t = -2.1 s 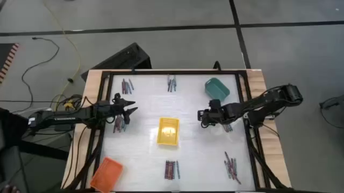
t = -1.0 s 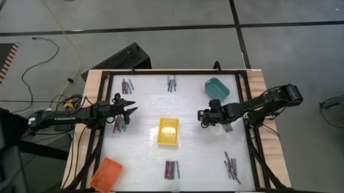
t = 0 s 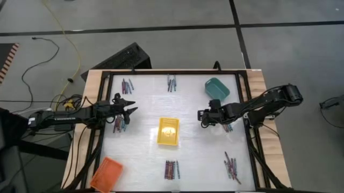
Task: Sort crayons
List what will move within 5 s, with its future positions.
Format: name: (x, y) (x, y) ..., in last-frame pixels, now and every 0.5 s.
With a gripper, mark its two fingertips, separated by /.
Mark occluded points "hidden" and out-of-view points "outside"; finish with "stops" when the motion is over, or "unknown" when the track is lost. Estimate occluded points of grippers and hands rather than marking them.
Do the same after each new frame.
right gripper: (213, 120)/(213, 115) (213, 121)/(214, 116) (214, 125)/(216, 119) (212, 124)/(213, 118) (210, 123)/(211, 116) (209, 120)/(210, 114) (209, 121)/(210, 114) (209, 121)/(210, 114) (208, 121)/(210, 115) (206, 121)/(212, 118) (217, 124)/(223, 121)

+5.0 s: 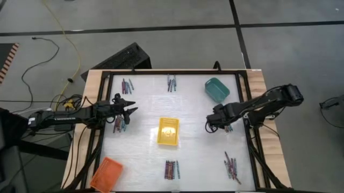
pink crayon: (223, 125) (223, 125) (223, 125) (216, 126) hidden hidden hidden hidden hidden hidden (213, 94)
right gripper: (217, 124)/(223, 121) (221, 127)/(226, 124) (222, 125)/(224, 124) (215, 126)/(217, 125) (211, 106)/(213, 105) (213, 94)/(215, 93) (214, 93)/(216, 92) (213, 94)/(218, 90) (218, 100)/(223, 97) (223, 115)/(228, 113) (226, 125)/(231, 123)

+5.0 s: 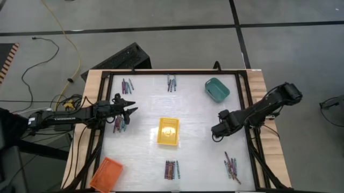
right gripper: (226, 125)/(231, 123) (226, 125)/(230, 124) (226, 126)/(229, 124) (225, 126)/(227, 125) (217, 114)/(219, 113) (217, 98)/(219, 97) (217, 93)/(220, 91) (219, 100)/(223, 98) (222, 111)/(226, 109) (225, 120)/(230, 118) (225, 124)/(230, 122)

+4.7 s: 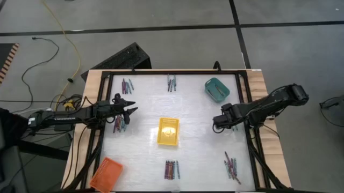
light blue crayon: (231, 123) (231, 123) (231, 123) (231, 123) (231, 124) (231, 125) (221, 122) (203, 116) (181, 106) (172, 108) (163, 110)
left gripper: (135, 102)/(138, 107) (136, 103)/(138, 108) (136, 103)/(138, 108) (136, 103)/(138, 108) (136, 103)/(138, 108) (136, 104)/(138, 109) (137, 104)/(139, 109) (140, 105)/(139, 111) (144, 107)/(143, 113) (151, 108)/(151, 115) (158, 109)/(158, 116)
right gripper: (226, 123)/(231, 121) (225, 125)/(230, 123) (226, 124)/(231, 121) (227, 123)/(232, 122) (228, 124)/(232, 122) (228, 124)/(231, 123) (219, 121)/(221, 120) (201, 114)/(203, 113) (178, 103)/(178, 101) (169, 106)/(169, 104) (160, 108)/(160, 107)

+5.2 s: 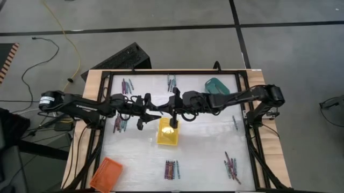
light blue crayon: (160, 110) (160, 112) (160, 113) (155, 121) (150, 128) hidden hidden hidden hidden hidden (103, 172)
left gripper: (161, 110)/(161, 117) (161, 111)/(162, 118) (162, 115)/(163, 116) (156, 122)/(156, 124) (148, 131)/(148, 133) (133, 146)/(133, 147) (118, 160)/(119, 162) (106, 172)/(107, 174) (104, 171)/(107, 175) (107, 165)/(112, 169) (120, 145)/(124, 149)
right gripper: (157, 109)/(157, 108) (157, 110)/(157, 109) (156, 112)/(156, 110) (164, 114)/(165, 111) (172, 118)/(173, 113) (177, 122)/(178, 118) (183, 127)/(183, 122) (188, 131)/(187, 126) stops

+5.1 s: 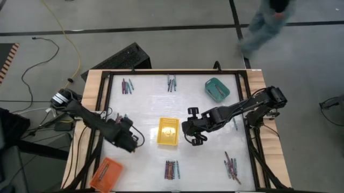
left gripper: (123, 141)/(126, 145) (120, 125)/(124, 128) (122, 122)/(127, 123) stops

